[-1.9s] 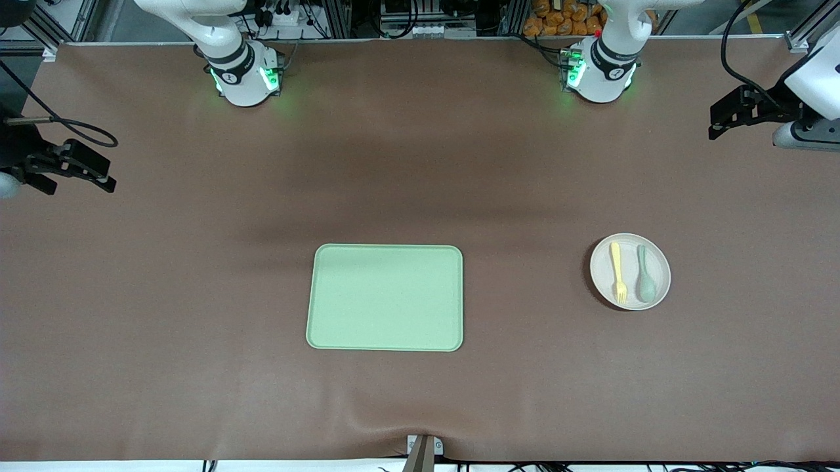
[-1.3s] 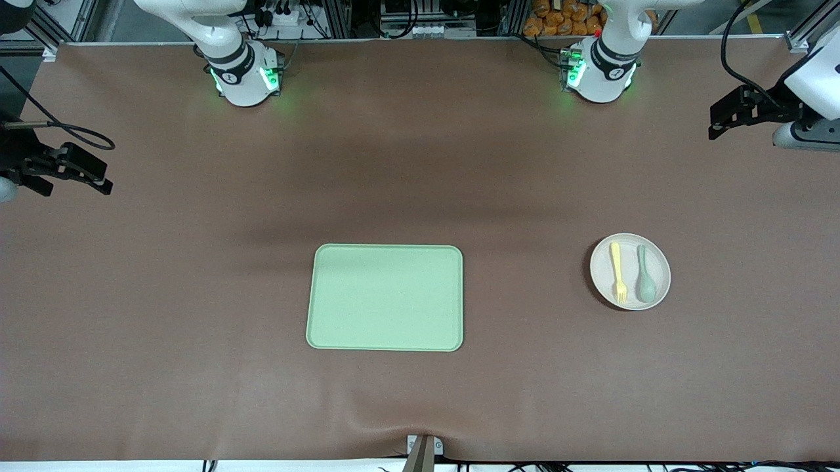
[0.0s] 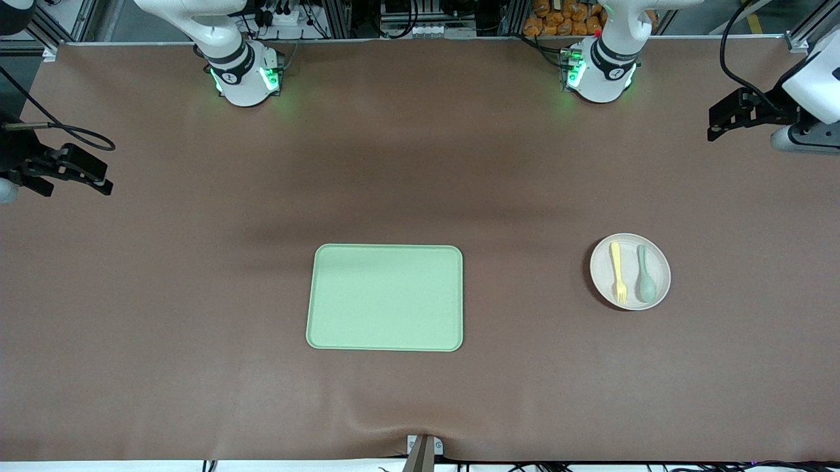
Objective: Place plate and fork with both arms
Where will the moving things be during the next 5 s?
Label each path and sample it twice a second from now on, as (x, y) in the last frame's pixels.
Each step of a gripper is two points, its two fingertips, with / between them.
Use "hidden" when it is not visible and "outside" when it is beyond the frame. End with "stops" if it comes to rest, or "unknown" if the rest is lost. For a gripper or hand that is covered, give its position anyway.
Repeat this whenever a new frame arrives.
round beige plate: (630, 271) (630, 271) (630, 271) (630, 271) (630, 271) (630, 271) (631, 272) (635, 273) (629, 278) (601, 289) (582, 300)
yellow fork: (618, 271) (618, 271) (618, 271) (618, 271) (618, 271) (618, 271) (619, 272) (624, 273) (618, 278) (592, 291) (573, 304)
pale green spoon: (644, 274) (644, 274) (644, 274) (644, 274) (645, 274) (646, 274) (646, 274) (652, 275) (645, 279) (620, 289) (601, 300)
robot's left gripper: (711, 137)/(769, 142) (706, 163)/(760, 165) (710, 224)/(754, 222) (686, 265)/(724, 262) (666, 271)/(702, 271) (664, 272)/(701, 272) (662, 274)/(692, 274) (673, 275)/(676, 276) (666, 280)/(669, 280) (638, 288)/(640, 288) (622, 298)/(623, 297)

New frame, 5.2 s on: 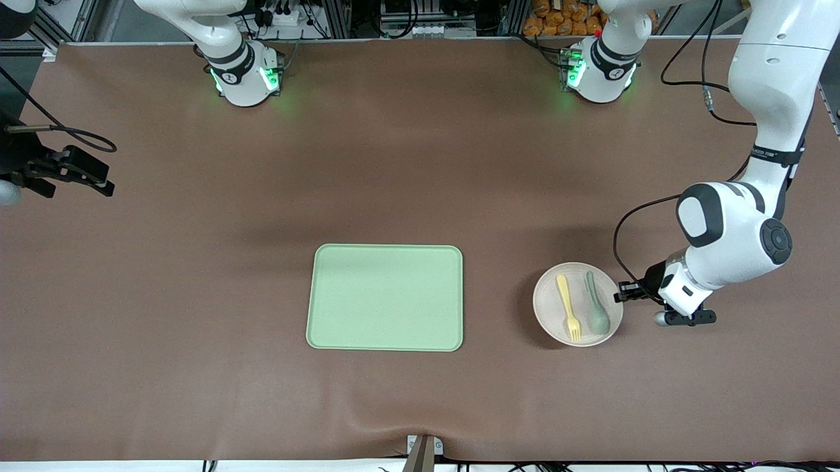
round beige plate: (577, 304) (523, 300) (440, 291) (398, 291) (370, 291) (370, 294) (373, 298) (383, 304) (390, 303) (404, 304) (413, 298)
yellow fork: (568, 308) (515, 302) (433, 292) (391, 294) (365, 294) (365, 298) (368, 302) (378, 308) (385, 307) (399, 308) (407, 301)
pale green spoon: (596, 304) (542, 299) (461, 288) (417, 288) (390, 287) (390, 291) (393, 296) (402, 301) (409, 300) (423, 300) (431, 294)
robot's left gripper: (616, 300)/(618, 300) (561, 294)/(563, 294) (476, 282)/(478, 281) (431, 280)/(433, 280) (405, 280)/(407, 280) (405, 283)/(407, 283) (407, 288)/(409, 288) (420, 293)/(422, 293) (423, 290)/(425, 290) (440, 293)/(442, 293) (447, 285)/(448, 284)
robot's right gripper: (56, 193)/(110, 192) (57, 194)/(111, 193) (61, 202)/(113, 202) (74, 211)/(124, 210) (119, 222)/(164, 222) (122, 223)/(167, 223) (124, 223)/(168, 223) (124, 223)/(168, 223) (124, 223)/(168, 223) (133, 221)/(174, 224) (134, 222)/(175, 225)

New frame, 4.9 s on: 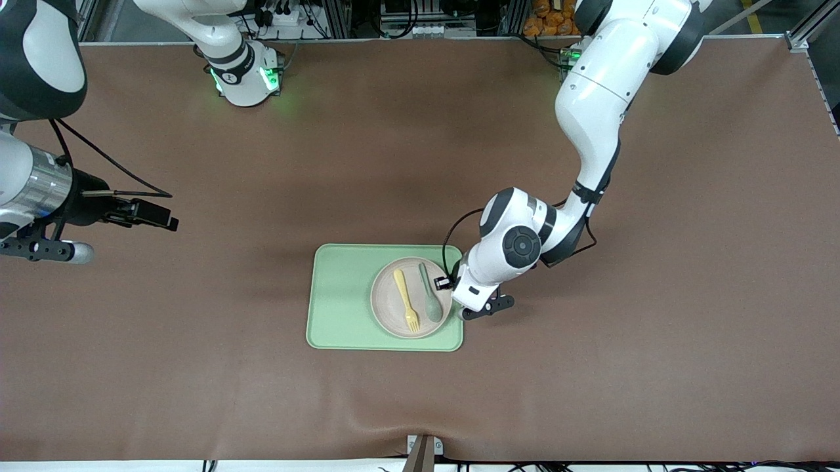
robot's left gripper: (445, 285)/(447, 285) (451, 286)/(458, 283) (454, 291)/(486, 282) (537, 299)/(577, 287) (656, 261)/(704, 250) (710, 194)/(765, 186) (714, 145)/(774, 147) (731, 134)/(793, 137) (729, 128)/(791, 131) (715, 132)/(776, 137) (725, 139)/(785, 142)
robot's right gripper: (133, 222)/(175, 225) (147, 227)/(189, 229) (203, 254)/(245, 251) (304, 290)/(346, 282) (372, 305)/(407, 294) (393, 312)/(423, 301) (396, 315)/(421, 306) (401, 316)/(423, 307) (403, 317)/(423, 309) (404, 318)/(421, 311) (406, 318)/(418, 314)

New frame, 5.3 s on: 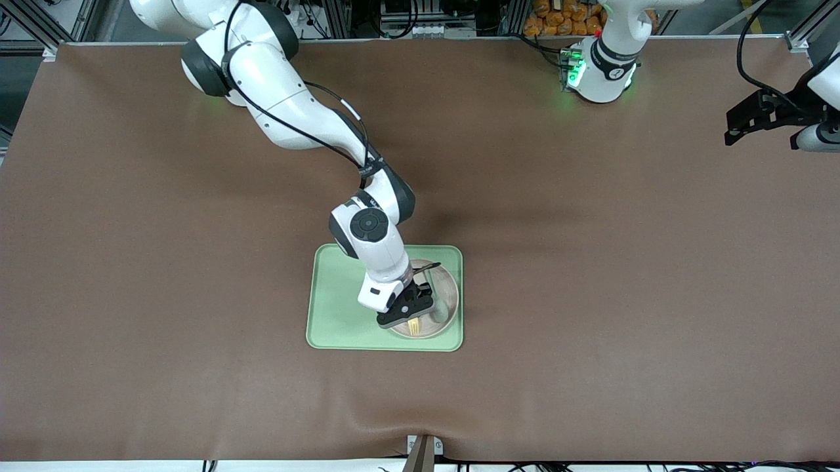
yellow fork: (408, 303) (407, 305) (394, 313) (373, 314) (350, 312) (349, 303) stops
robot's left gripper: (728, 141)/(789, 144) (720, 148)/(779, 151) (721, 148)/(780, 152) (714, 152)/(771, 157) (713, 155)/(769, 160) (713, 155)/(769, 160) (712, 155)/(768, 160) (711, 156)/(767, 160) (712, 155)/(768, 159) (731, 153)/(787, 155) (719, 152)/(776, 155)
robot's right gripper: (406, 319)/(416, 315) (407, 321)/(416, 317) (397, 326)/(407, 323) (349, 342)/(359, 340) (344, 326)/(354, 324) (342, 317)/(353, 315) (330, 316)/(364, 310) (297, 321)/(336, 316) (197, 289)/(241, 292) (83, 242)/(132, 247) (84, 173)/(134, 177)

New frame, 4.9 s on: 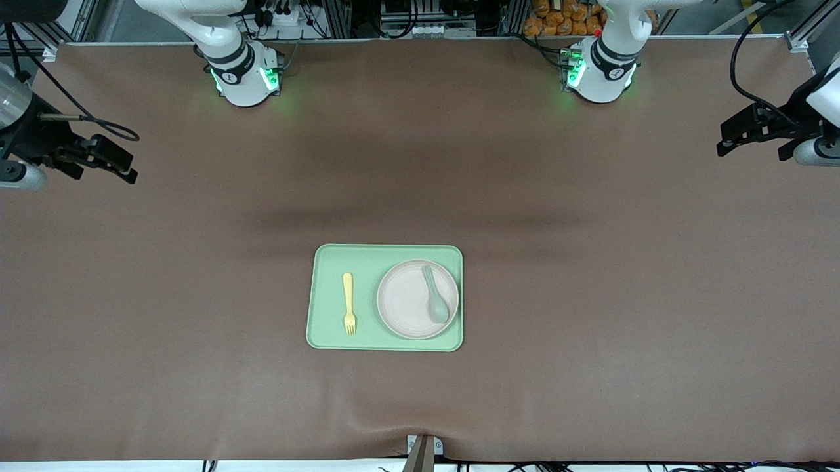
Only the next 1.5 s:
robot's right gripper: (83, 177)/(133, 180) (87, 193)/(136, 196) (85, 200)/(134, 204) (85, 200)/(134, 204)

